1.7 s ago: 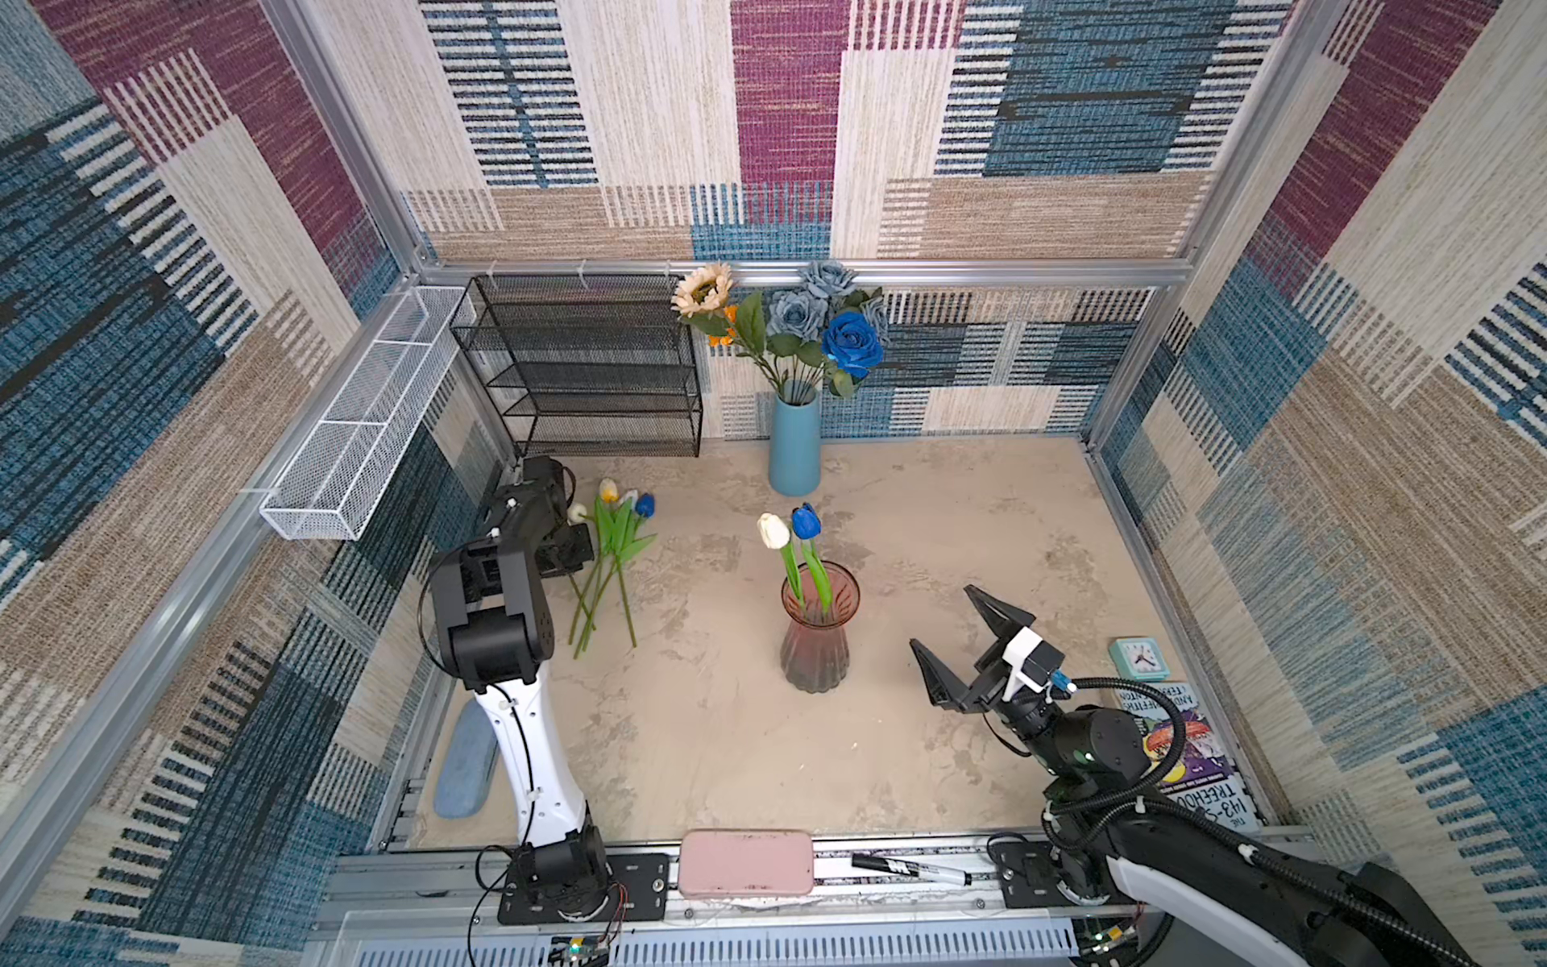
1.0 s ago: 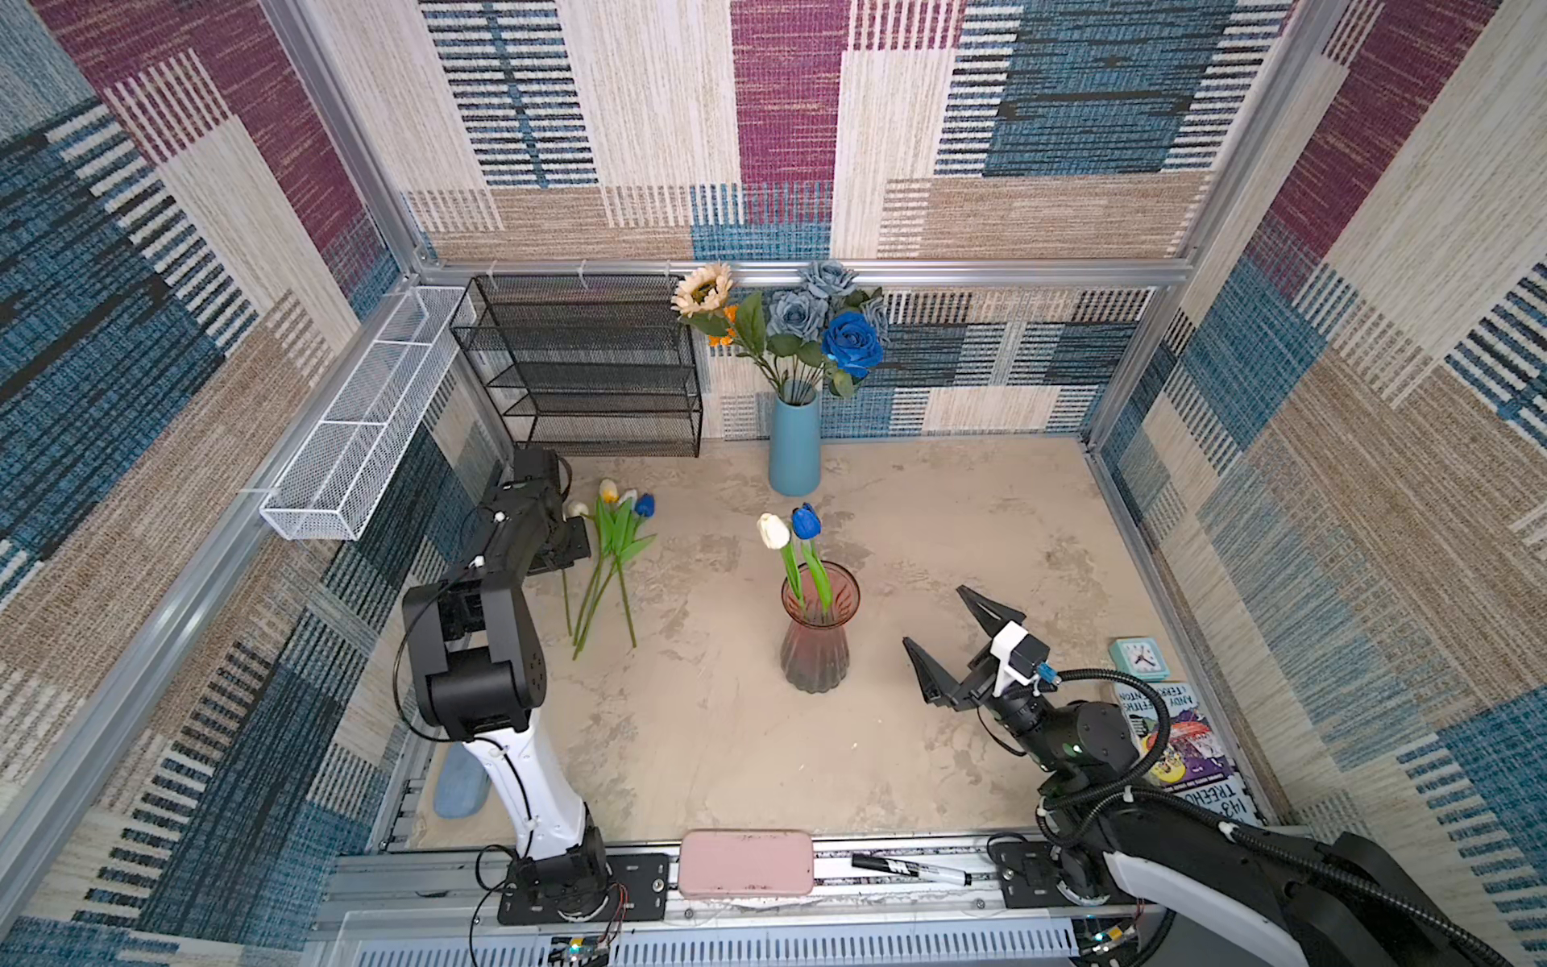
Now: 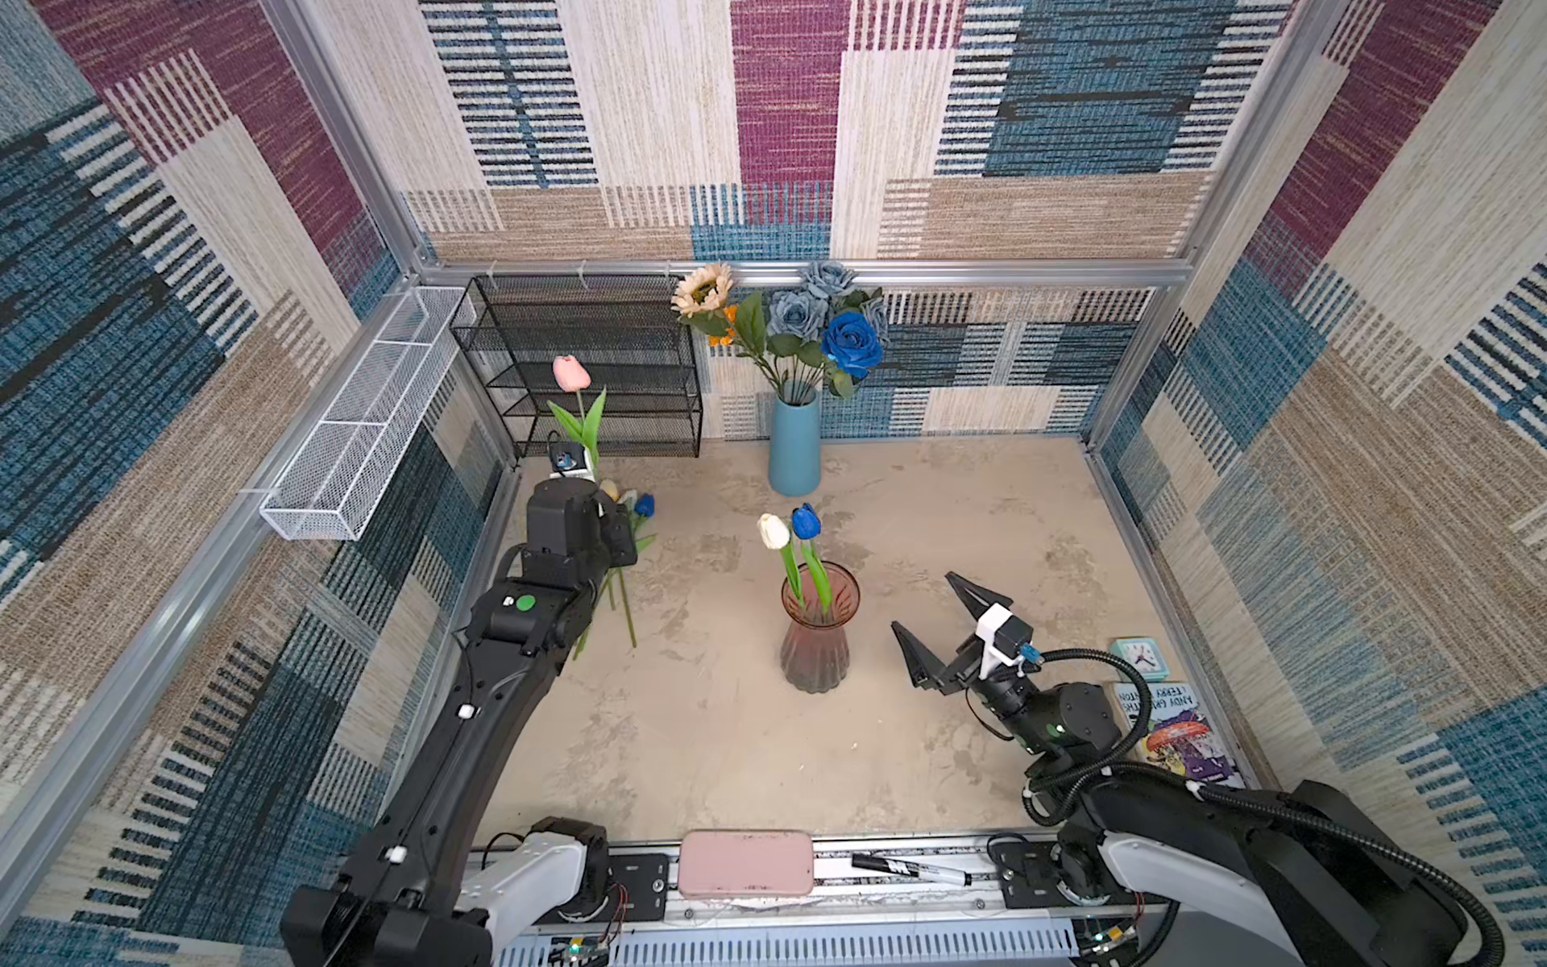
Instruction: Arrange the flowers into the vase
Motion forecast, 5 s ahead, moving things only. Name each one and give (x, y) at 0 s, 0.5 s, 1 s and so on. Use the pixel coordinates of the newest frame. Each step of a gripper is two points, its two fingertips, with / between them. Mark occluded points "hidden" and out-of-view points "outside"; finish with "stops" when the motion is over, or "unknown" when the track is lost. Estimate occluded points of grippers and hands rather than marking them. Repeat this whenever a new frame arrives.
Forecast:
pink tulip: (578, 445) (696, 448) (789, 452) (829, 465) (833, 498) (824, 540) (817, 573) stops
robot's left gripper: (599, 512)/(601, 512) (701, 532)/(703, 532) (782, 526)/(784, 528) (830, 522)/(832, 524) (828, 559)/(830, 561) (807, 568)/(824, 581) (787, 571)/(813, 591) (601, 554)/(651, 552) (597, 568)/(618, 564) (586, 582)/(602, 581) (592, 573)/(595, 573)

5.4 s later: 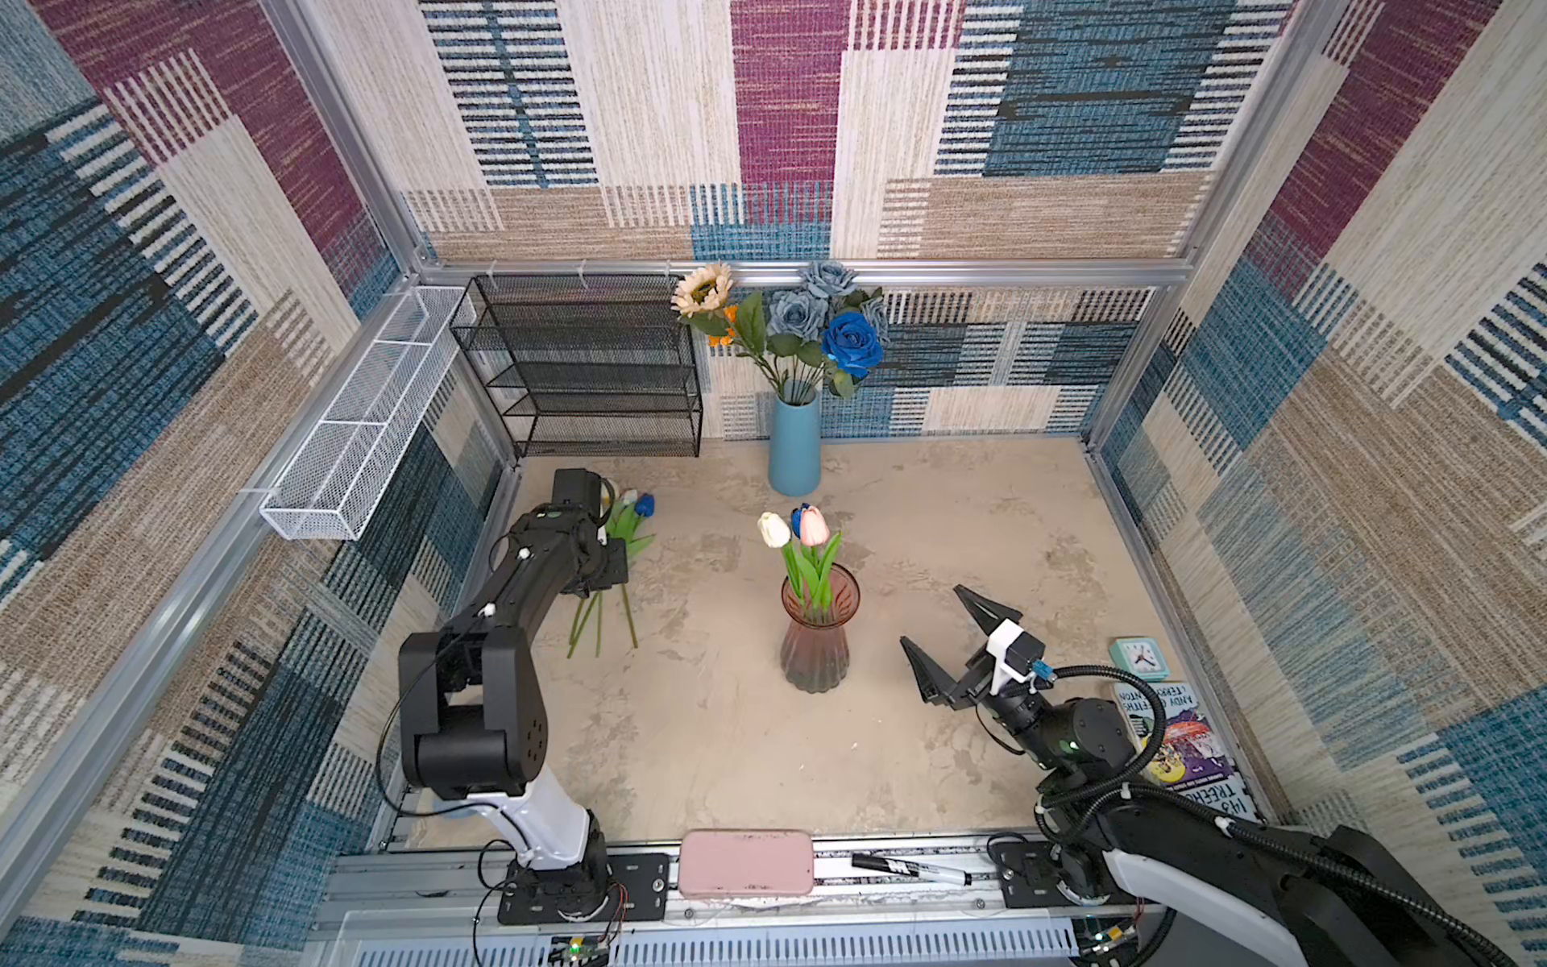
white tulip: (597, 554) (624, 491) (713, 454) (756, 463) (825, 483) (844, 514) (846, 543) (844, 568) stops
robot's left gripper: (602, 578)/(606, 577) (641, 537)/(645, 537) (730, 523)/(733, 525) (784, 537)/(787, 540) (828, 545)/(831, 549) (839, 567)/(842, 570) (832, 566)/(845, 579) (803, 563)/(824, 583) (638, 514)/(675, 518) (615, 579)/(643, 573) (620, 598)/(639, 595)

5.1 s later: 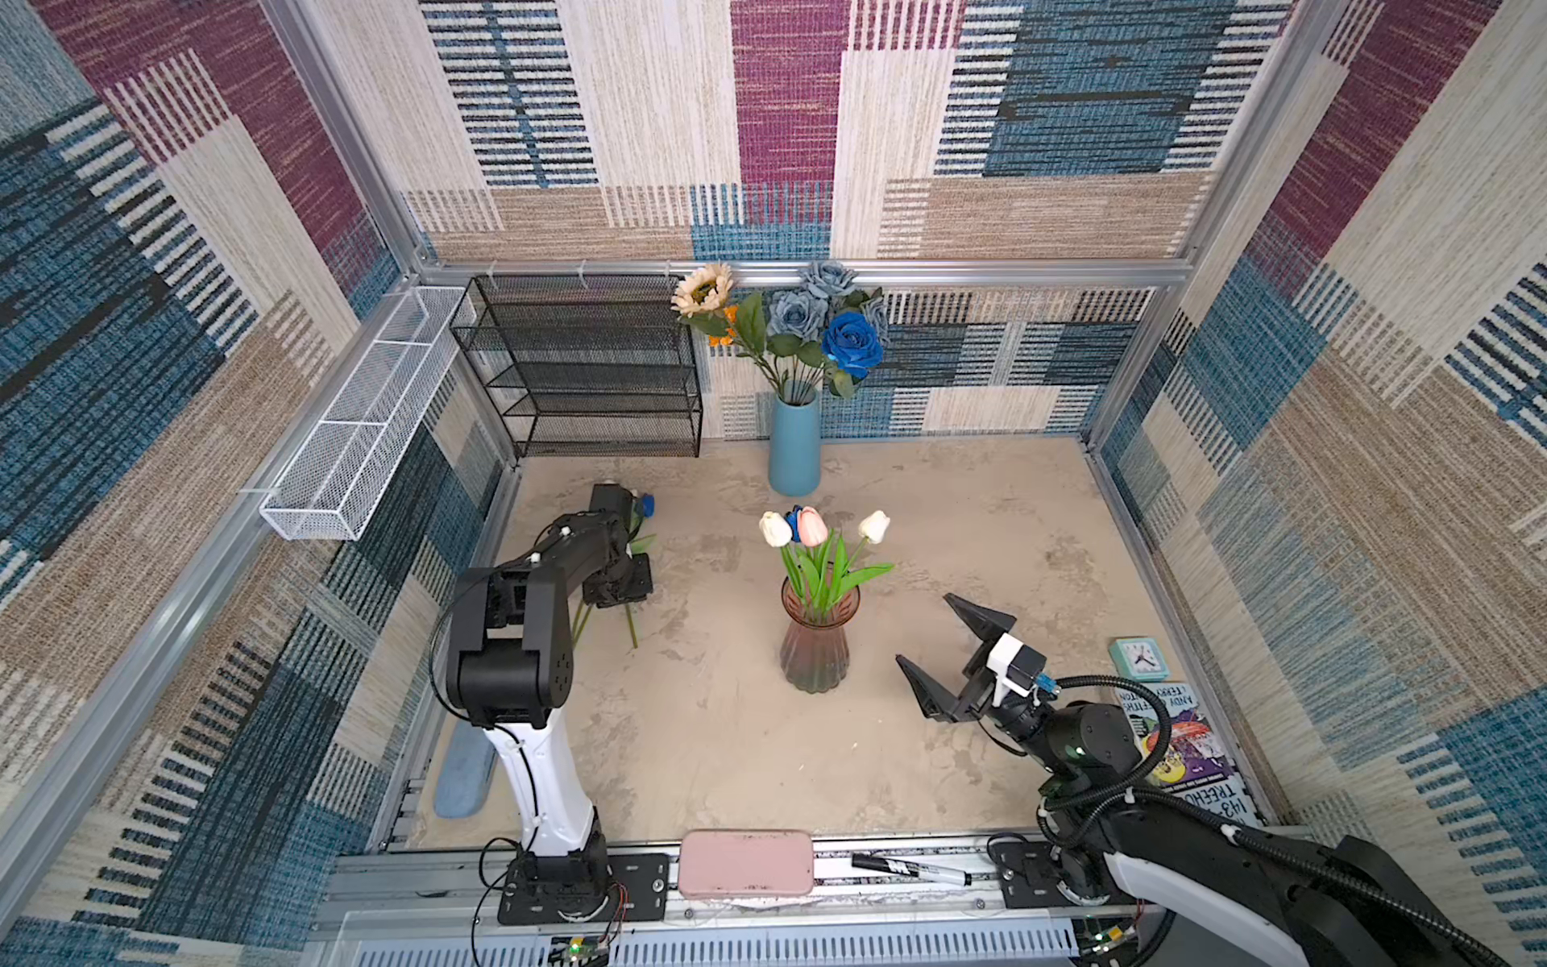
yellow tulip: (616, 551) (624, 551) (621, 551) (624, 529) (679, 490) (743, 488) (807, 486) (815, 503) (811, 529) (811, 563) (806, 579)
robot's left gripper: (619, 600)/(638, 597) (627, 586)/(630, 586) (621, 587)/(624, 586) (630, 587)/(633, 586) (686, 564)/(689, 564) (742, 545)/(745, 547) (808, 535)/(810, 538) (810, 551)/(813, 553) (807, 563)/(809, 566) (806, 567)/(815, 576) (791, 573)/(808, 591)

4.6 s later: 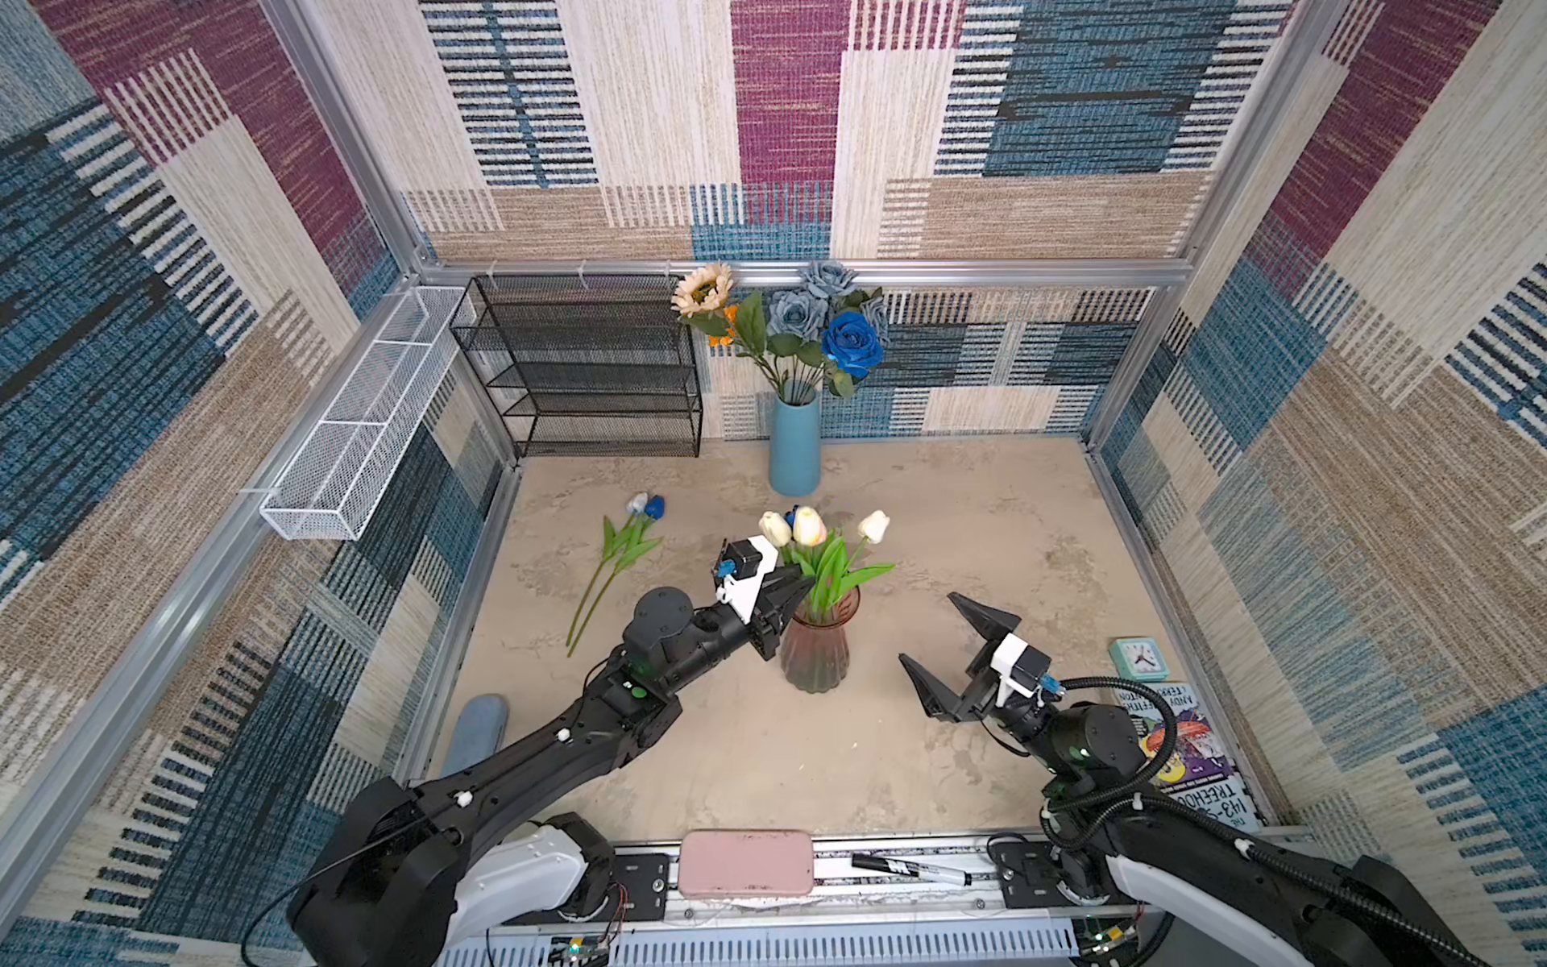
pale bluish-white tulip: (612, 556) (612, 556) (612, 556) (612, 556) (612, 556) (611, 556) (601, 554) (612, 530) (673, 522) (753, 537) (801, 530)
robot's left gripper: (803, 568)/(814, 580) (781, 574)/(802, 596) (653, 560)/(706, 574) (594, 560)/(621, 555) (584, 580)/(610, 579) (591, 579)/(601, 579) (594, 578)/(597, 578) (595, 566)/(598, 566) (687, 569)/(690, 570) (752, 560)/(754, 563) (802, 548)/(804, 551)

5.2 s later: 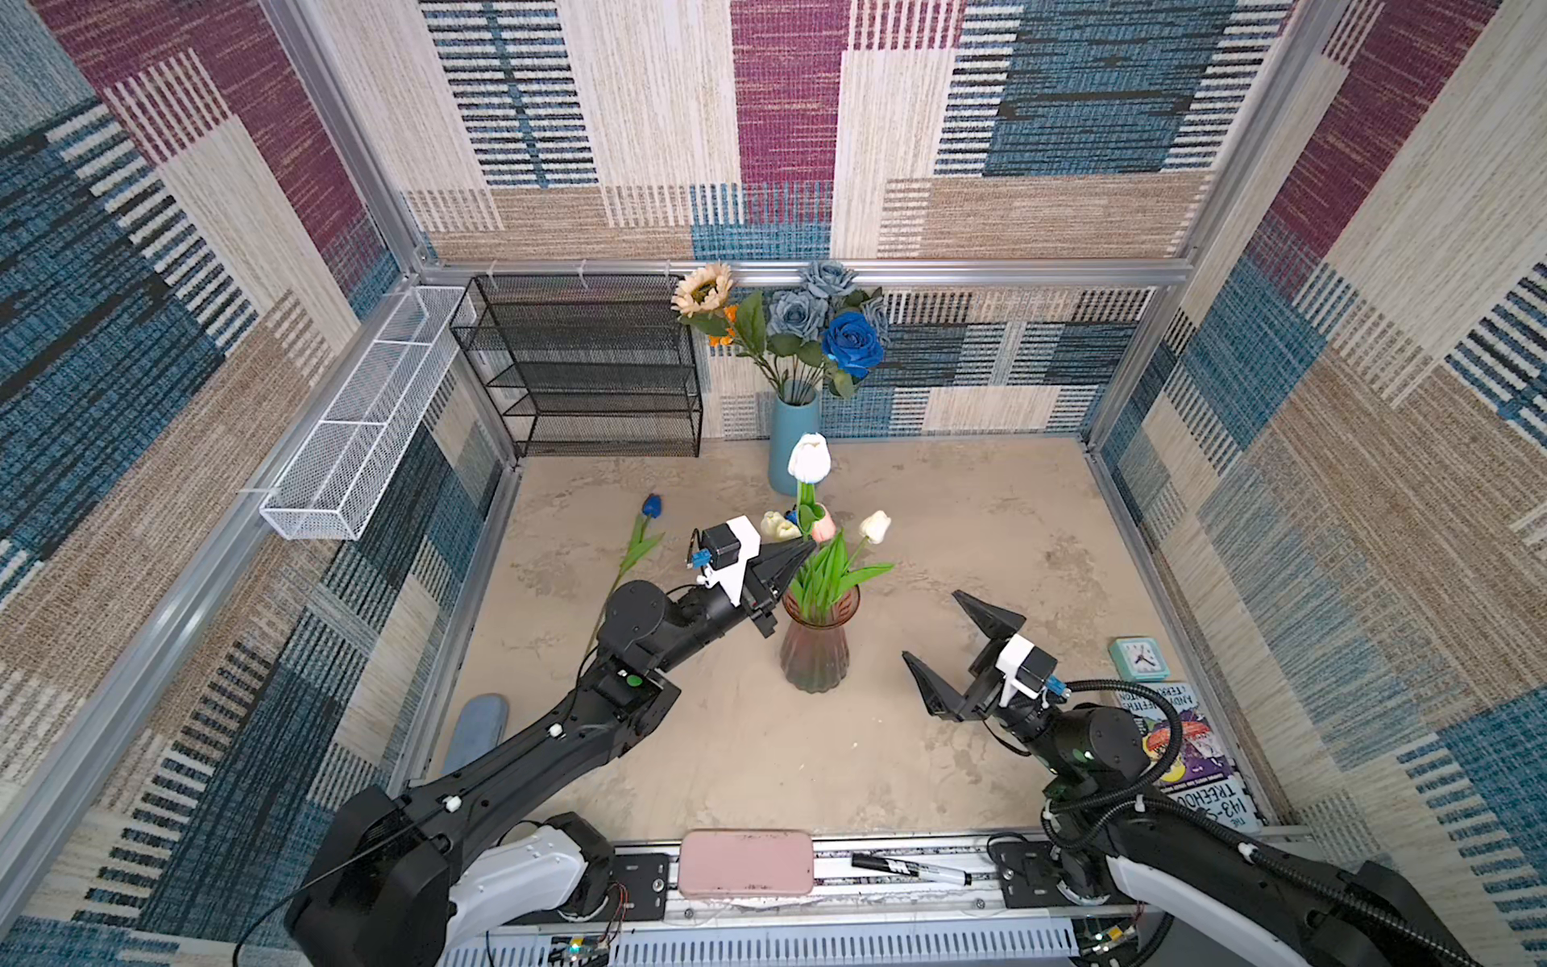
pale bluish-white tulip: (810, 515) (823, 528) (829, 545) (838, 566) (834, 604) stops
robot's left gripper: (811, 539)/(813, 542) (818, 559)/(820, 562) (822, 571)/(825, 574) (825, 578)/(837, 592) (820, 574)/(838, 595) (789, 556)/(825, 599) (617, 524)/(679, 536) (593, 556)/(641, 554) (602, 585)/(634, 588) (610, 590)/(620, 591) (620, 595)/(622, 595)

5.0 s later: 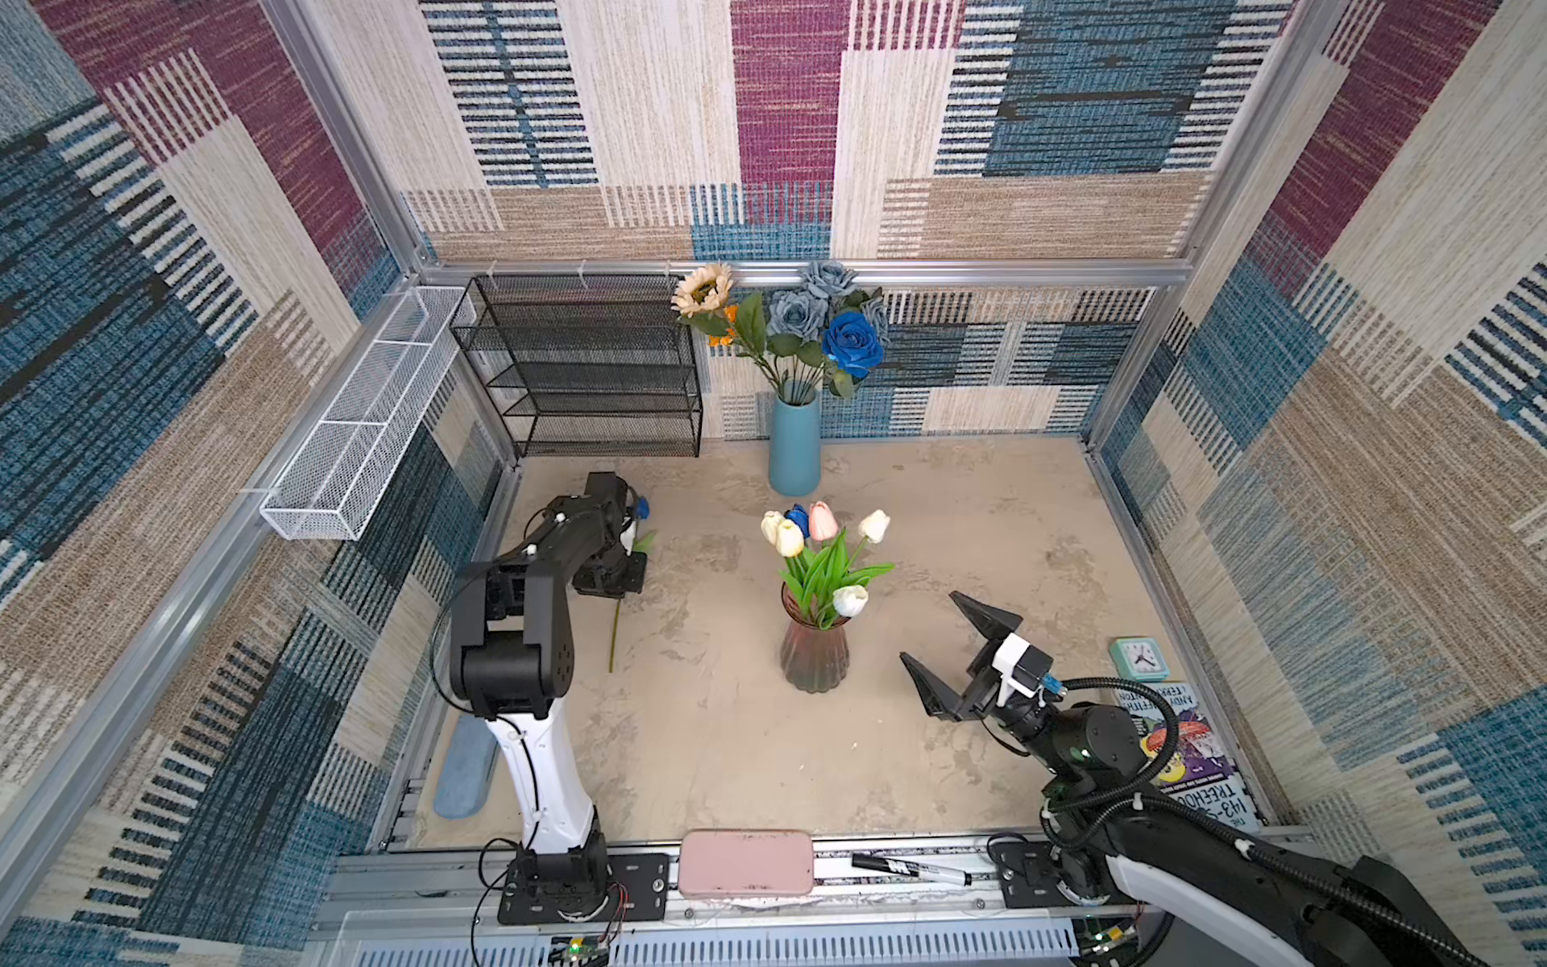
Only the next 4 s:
blue tulip: (626, 571) (650, 538) (684, 511) (720, 506) (761, 482) (783, 497) (805, 513) (800, 566) (795, 602)
robot's left gripper: (621, 595)/(623, 595) (654, 585)/(655, 585) (695, 561)/(697, 562) (737, 554)/(739, 556) (780, 523)/(782, 525) (791, 540)/(793, 541) (808, 558)/(810, 560) (804, 573)/(813, 585) (784, 570)/(812, 604)

